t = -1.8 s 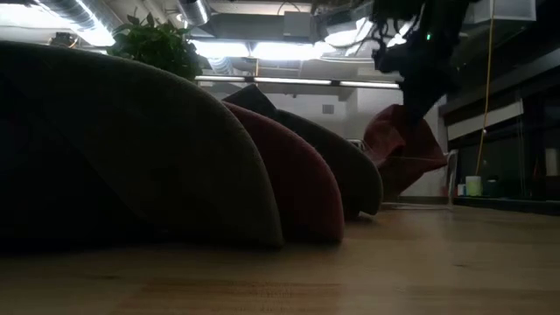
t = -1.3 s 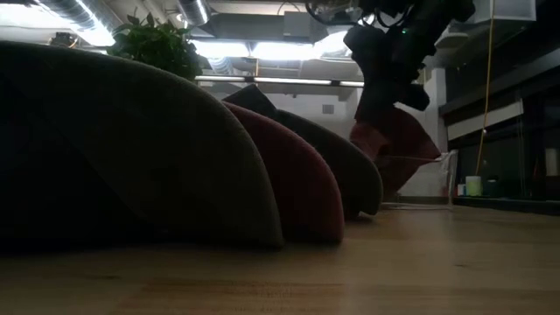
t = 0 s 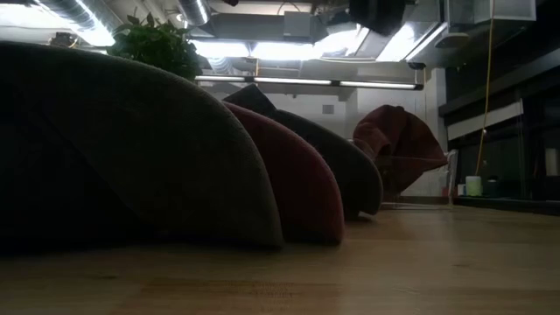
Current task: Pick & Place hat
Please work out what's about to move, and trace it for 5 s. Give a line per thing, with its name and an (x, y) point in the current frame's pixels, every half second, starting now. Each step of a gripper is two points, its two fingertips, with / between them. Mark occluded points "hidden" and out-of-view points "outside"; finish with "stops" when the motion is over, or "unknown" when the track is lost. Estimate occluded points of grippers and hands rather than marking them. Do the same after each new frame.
dark green baseball cap: (293, 156) (293, 156) (293, 156) (289, 114) (285, 71) (289, 20) (296, 6) (297, 5) (297, 7) (297, 10) (276, 31)
robot's left gripper: (244, 8)/(243, 1) (244, 8)/(243, 0) (244, 8)/(242, 0) (242, 10)/(241, 2) outside outside outside outside outside outside outside
robot's right gripper: outside (308, 63)/(308, 70) (315, 100)/(317, 112) (317, 146)/(318, 149) (315, 50)/(316, 51) outside outside outside outside outside outside/(367, 12)

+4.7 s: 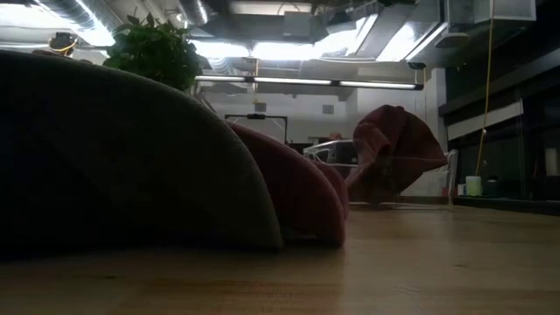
dark green baseball cap: hidden (276, 31) (249, 53) (237, 78) (232, 99) (232, 119) (233, 132) (238, 141) stops
robot's left gripper: outside outside (268, 15)/(269, 14) (254, 45)/(256, 44) (256, 67)/(257, 65) (244, 87)/(245, 86) (250, 106)/(251, 105) (245, 118)/(248, 116) (240, 125)/(252, 121) (241, 89)/(258, 83) (263, 45)/(272, 30)
robot's right gripper: outside/(357, 3) outside/(369, 13) (368, 7)/(367, 19) (363, 3)/(362, 16) (361, 2)/(361, 15) (361, 2)/(361, 14) (361, 7)/(360, 19) (354, 23)/(353, 35) (344, 15)/(343, 26) (344, 13)/(344, 26) (346, 6)/(345, 21)

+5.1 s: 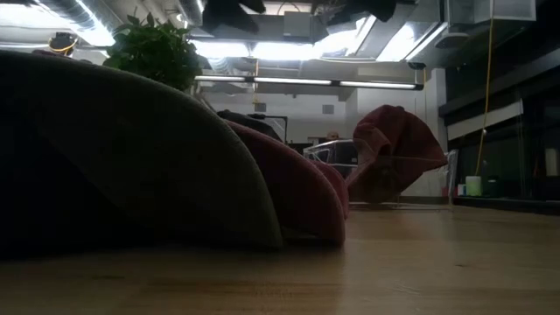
red baseball cap: (214, 168) (214, 168) (214, 168) (214, 168) (212, 162) (205, 148) (196, 117) (191, 67) (204, 28) (258, 14) (261, 24)
robot's left gripper: (265, 34)/(270, 16) (203, 9)/outside outside (131, 24)/(84, 5) (104, 84)/(59, 65) (95, 82)/(93, 81) outside outside outside outside outside
robot's right gripper: (348, 2)/(346, 17) (335, 7)/(333, 26) outside/(348, 23) outside/(357, 13) outside/(356, 16) outside/(355, 22) outside/(361, 18) outside outside outside outside

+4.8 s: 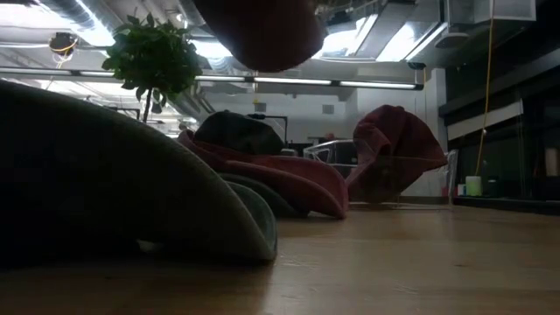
red baseball cap: (261, 22) (262, 26) (255, 25) (260, 22) (249, 18) (272, 26) (321, 37) (322, 46) (300, 38) (288, 36) (279, 41)
robot's left gripper: outside outside outside outside outside outside outside outside outside (295, 3)/outside (293, 8)/outside
robot's right gripper: outside outside outside outside/(305, 7) outside outside outside (329, 14)/(330, 17) outside outside outside/(295, 2)

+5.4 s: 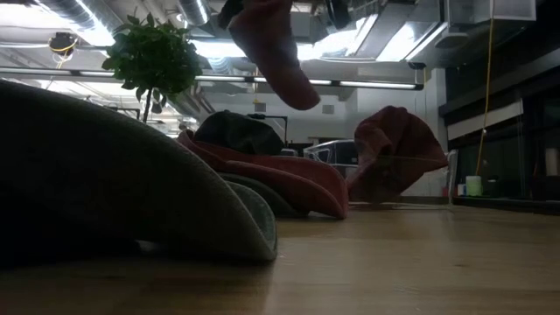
red baseball cap: (271, 45) (264, 36) (265, 18) (276, 9) hidden hidden hidden hidden hidden (263, 13) (269, 17)
robot's left gripper: (290, 22)/(302, 5) (297, 7)/(298, 6) outside outside outside outside outside outside outside outside outside

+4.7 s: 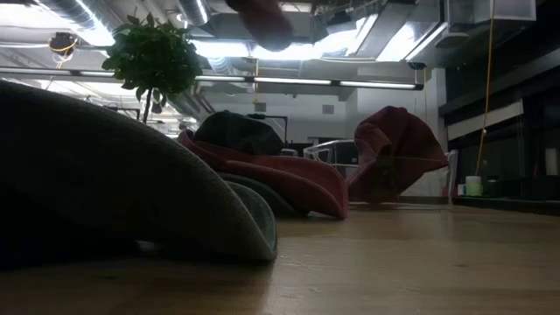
red baseball cap: (263, 13) (274, 19) (282, 19) (293, 15) (327, 6) (329, 10) (322, 8) (318, 7) (317, 7) (322, 10) (322, 9)

